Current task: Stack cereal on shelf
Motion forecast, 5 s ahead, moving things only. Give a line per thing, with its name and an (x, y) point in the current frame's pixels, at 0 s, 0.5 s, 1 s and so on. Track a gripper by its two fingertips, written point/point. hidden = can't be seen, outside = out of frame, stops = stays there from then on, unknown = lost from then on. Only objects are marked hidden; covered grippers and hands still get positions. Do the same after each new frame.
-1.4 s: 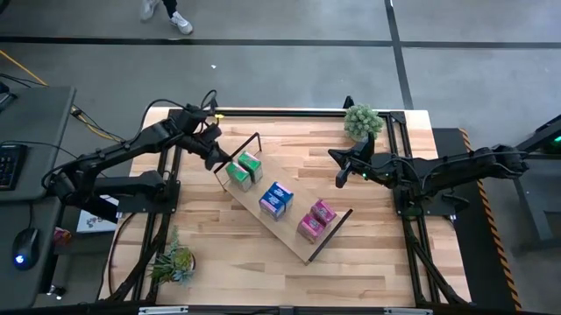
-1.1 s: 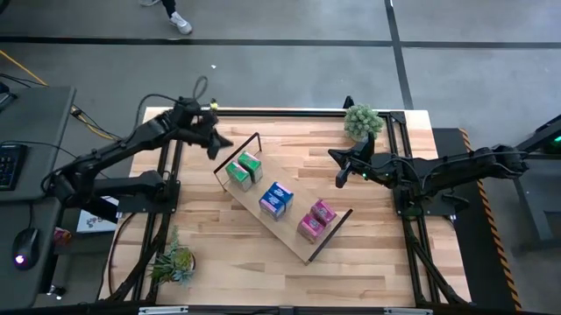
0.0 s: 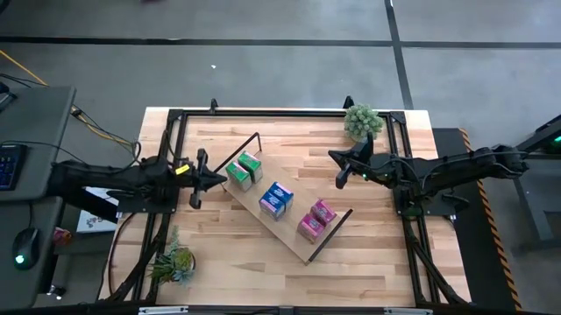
robot's right gripper: (328, 153)/(328, 153) (328, 161)/(328, 161) (338, 175)/(338, 175) (347, 177)/(347, 177) stops

